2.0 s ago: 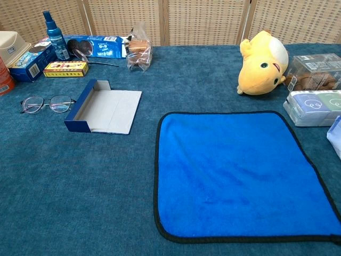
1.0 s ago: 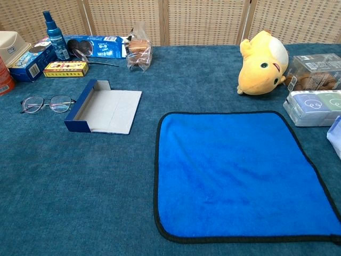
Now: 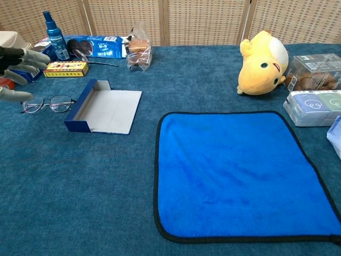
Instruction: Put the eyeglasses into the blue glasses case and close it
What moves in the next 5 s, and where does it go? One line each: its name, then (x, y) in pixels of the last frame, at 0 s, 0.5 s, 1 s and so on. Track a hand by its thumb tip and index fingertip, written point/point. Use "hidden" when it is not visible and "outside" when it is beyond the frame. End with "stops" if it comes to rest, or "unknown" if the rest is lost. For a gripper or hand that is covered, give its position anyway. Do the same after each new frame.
blue glasses case: (104, 107) (104, 107) (106, 107) (111, 107) (116, 108) (117, 108) (118, 108) (119, 109) (126, 112) (130, 115) (129, 117)
five-fingered robot hand: (33, 97)/(50, 60) (61, 90)/(74, 61) (90, 87)/(97, 63) (110, 86)/(115, 63) (134, 79)/(136, 55) (139, 70)/(142, 46) (126, 74)/(127, 51) (139, 87)/(139, 65) (157, 87)/(158, 63) (172, 91)/(174, 66) (176, 93)/(183, 65)

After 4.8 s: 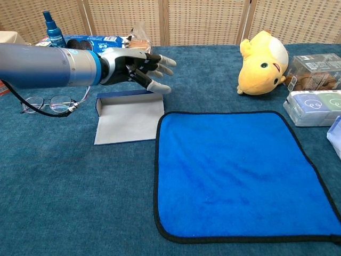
blue glasses case: (129, 117) (129, 117) (128, 117) (119, 119) (110, 121) stops
thin-framed eyeglasses: (48, 104) (48, 104) (48, 104) (48, 104) (48, 104) (48, 104) (48, 104) (48, 104) (48, 104) (45, 108) (38, 110)
five-fingered robot hand: (170, 90)/(176, 64) (184, 97)/(192, 67) (187, 105)/(197, 74) (174, 113)/(186, 82) (163, 97)/(177, 62) (107, 90)/(129, 54) (57, 98)/(79, 70) (26, 106)/(45, 87) (45, 109)/(58, 96) (47, 112)/(56, 104) (44, 114)/(47, 108)

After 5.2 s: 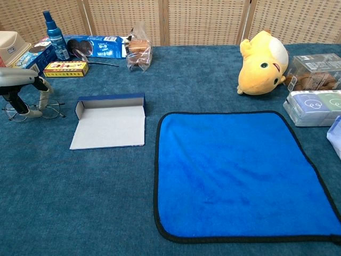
thin-framed eyeglasses: (34, 110) (37, 104) (60, 97) (91, 106) (100, 120) (102, 119) (102, 119) (102, 119) (103, 119) (110, 116) (111, 114)
five-fingered robot hand: (42, 114)/(42, 108) (44, 107)/(44, 101) (68, 99)/(67, 93) (97, 110)/(98, 103) (104, 115)/(111, 109) (107, 110)/(121, 95) (88, 110)/(111, 76) (94, 118)/(117, 85) (110, 117)/(129, 85) (118, 111)/(135, 81) (118, 110)/(135, 79)

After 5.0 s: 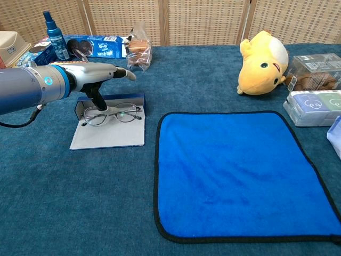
blue glasses case: (109, 122) (109, 122) (109, 122) (109, 122) (109, 122) (109, 123) (110, 129) (112, 135) (109, 145) (79, 162) (71, 171)
thin-framed eyeglasses: (111, 114) (111, 114) (110, 112) (114, 110) (115, 108) (115, 109) (116, 115) (119, 121) (120, 128) (91, 144) (85, 151)
five-fingered robot hand: (118, 110)/(135, 79) (109, 116)/(127, 86) (113, 109)/(129, 79) (117, 108)/(132, 79) (119, 105)/(133, 75) (121, 113)/(138, 85) (124, 125)/(142, 95) (139, 131)/(160, 102) (148, 145)/(172, 114) (108, 157)/(139, 123) (100, 165)/(132, 130)

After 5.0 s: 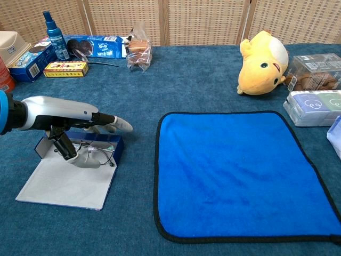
blue glasses case: (71, 171) (58, 184) (45, 194) (43, 199) (42, 208) (38, 225) (34, 232) (30, 235) stops
thin-framed eyeglasses: (85, 151) (73, 163) (60, 172) (55, 176) (56, 184) (52, 198) (47, 206) (43, 211) stops
five-fingered robot hand: (100, 165)/(132, 130) (88, 175)/(122, 137) (67, 179)/(102, 139) (46, 184)/(82, 143) (51, 193)/(90, 149) (47, 213)/(92, 163) (40, 223)/(88, 171) (34, 230)/(84, 176) (33, 218)/(81, 162) (23, 185)/(66, 123) outside

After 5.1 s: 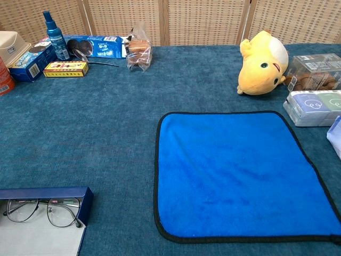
blue glasses case: (30, 235) (30, 235) (30, 235) (30, 235) (30, 235) (30, 235) (30, 235) (30, 235) (32, 232) (40, 223) (48, 215)
thin-framed eyeglasses: (43, 211) (43, 211) (43, 211) (43, 211) (43, 211) (43, 211) (43, 211) (43, 210) (45, 209) (54, 202) (61, 195)
five-fingered robot hand: outside outside outside outside outside outside outside (8, 236)/(3, 218) (11, 227)/(5, 208) (15, 202)/(7, 186) (20, 180)/(11, 167)

